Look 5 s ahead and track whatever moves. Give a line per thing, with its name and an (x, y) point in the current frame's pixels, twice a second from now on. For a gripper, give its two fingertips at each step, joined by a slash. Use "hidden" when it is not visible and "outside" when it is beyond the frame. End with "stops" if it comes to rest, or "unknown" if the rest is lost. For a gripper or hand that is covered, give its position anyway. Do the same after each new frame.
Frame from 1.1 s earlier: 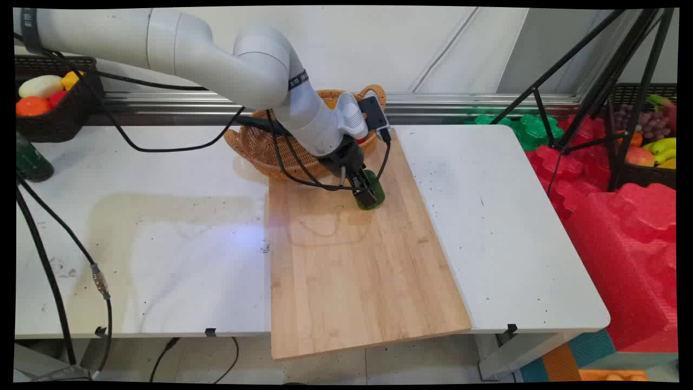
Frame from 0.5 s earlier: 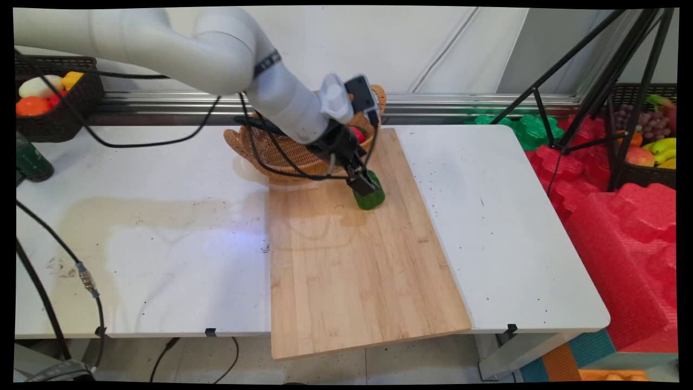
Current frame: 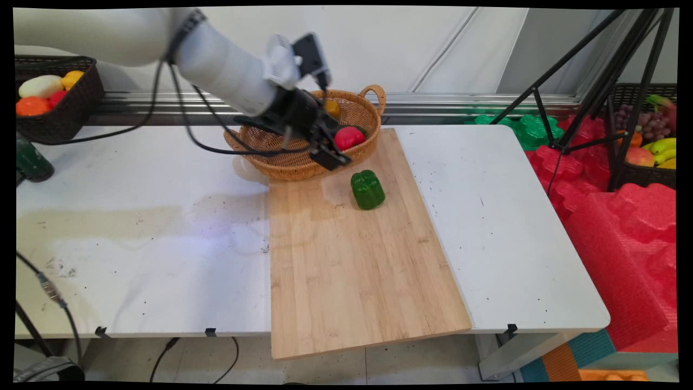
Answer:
dark green cucumber: (303, 130) (303, 130) (303, 130) (303, 130) (303, 130) (303, 130) (303, 129) (303, 124) (303, 113) (302, 102) (302, 144)
black robot gripper: (335, 169)/(350, 161) (287, 148)/(303, 140) (273, 123)/(290, 115) (285, 110)/(297, 105) (289, 126)/(299, 120) (289, 131)/(297, 125) (289, 135)/(295, 127) (287, 134)/(295, 126) (283, 126)/(295, 118) (279, 118)/(296, 111) (277, 161)/(295, 153)

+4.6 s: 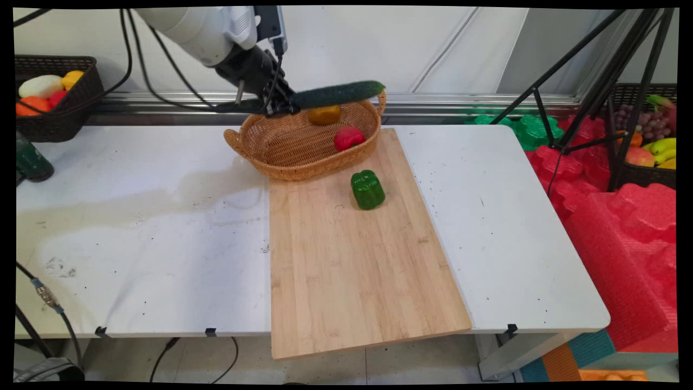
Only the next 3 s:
dark green cucumber: (302, 100) (301, 155) (309, 202) (329, 236) (345, 263) (350, 275) (351, 280)
black robot gripper: (278, 116)/(296, 109) (277, 172)/(295, 164) (283, 219)/(300, 210) (300, 254)/(313, 242) (314, 279)/(324, 266) (319, 292)/(329, 274) (319, 300)/(331, 276)

